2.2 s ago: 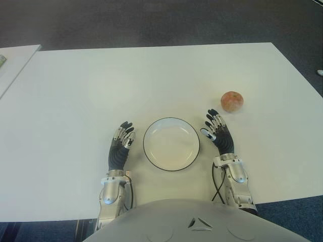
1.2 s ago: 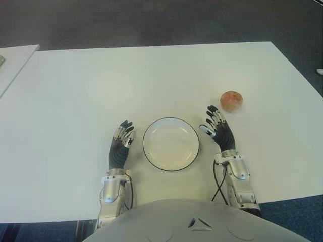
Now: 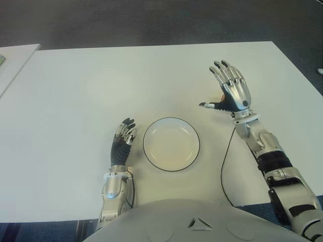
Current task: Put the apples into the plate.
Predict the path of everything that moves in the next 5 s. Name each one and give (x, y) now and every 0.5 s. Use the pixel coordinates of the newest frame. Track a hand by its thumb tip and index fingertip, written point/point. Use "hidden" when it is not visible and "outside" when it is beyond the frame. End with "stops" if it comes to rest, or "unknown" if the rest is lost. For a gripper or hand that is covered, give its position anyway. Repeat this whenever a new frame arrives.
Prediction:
left robot hand: (135, 129)/(134, 120) (134, 130)/(133, 121) (133, 132)/(132, 122) (131, 132)/(130, 121) (130, 132)/(128, 121) (128, 131)/(126, 120) (127, 132)/(125, 121) (127, 132)/(124, 122) (125, 134)/(123, 123) stops
right robot hand: (199, 105)/(210, 68) (208, 99)/(220, 68) (217, 94)/(230, 68) (218, 95)/(231, 70) (220, 97)/(233, 73) (219, 98)/(233, 74) (218, 98)/(233, 75) (216, 102)/(230, 79) (214, 105)/(228, 82) stops

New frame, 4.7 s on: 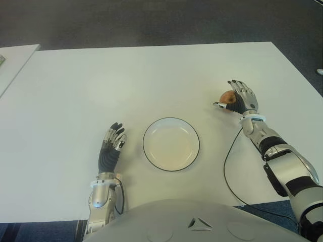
red apple: (230, 101) (229, 101) (229, 101) (228, 101) (226, 100) (225, 98) (219, 92) (210, 97) (188, 115) (178, 126) (173, 133)
left robot hand: (125, 135)/(122, 124) (124, 135)/(121, 124) (124, 135)/(121, 125) (124, 135)/(121, 125) (124, 135)/(121, 125) (125, 135)/(121, 125) (126, 133)/(123, 123) (126, 132)/(123, 122) (127, 132)/(125, 122) (129, 133)/(127, 124) (130, 133)/(129, 124)
right robot hand: (213, 104)/(228, 82) (212, 105)/(226, 85) (212, 106)/(225, 88) (211, 107)/(224, 91) (209, 106)/(221, 89) (208, 105)/(219, 88) (203, 103)/(213, 81) (194, 110)/(202, 85) (176, 132)/(177, 103) (168, 145)/(166, 115) (165, 153)/(160, 123)

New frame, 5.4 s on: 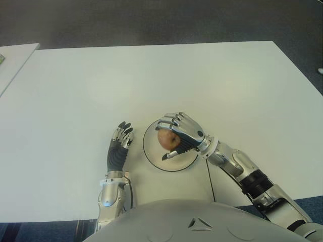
red apple: (169, 139) (174, 139) (180, 138) (183, 138) (186, 138) (185, 138) (183, 138) (185, 139) (185, 137) (184, 133) (181, 128)
right robot hand: (163, 159)/(156, 129) (169, 159)/(161, 130) (177, 158)/(167, 131) (181, 159)/(170, 134) (186, 160)/(173, 136) (186, 160)/(172, 135) (184, 160)/(164, 132) (183, 157)/(159, 129) (182, 156)/(159, 127) (182, 150)/(163, 118) (191, 127)/(180, 98)

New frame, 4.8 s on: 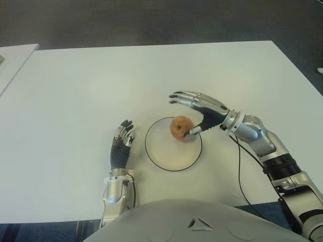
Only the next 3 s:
left robot hand: (134, 131)/(132, 121) (132, 132)/(131, 122) (130, 132)/(128, 122) (128, 133)/(126, 122) stops
right robot hand: (184, 136)/(170, 102) (205, 107)/(202, 90) (212, 116)/(207, 103) (209, 117)/(206, 102) (206, 118)/(204, 101) (204, 118)/(203, 100) (203, 118)/(202, 99)

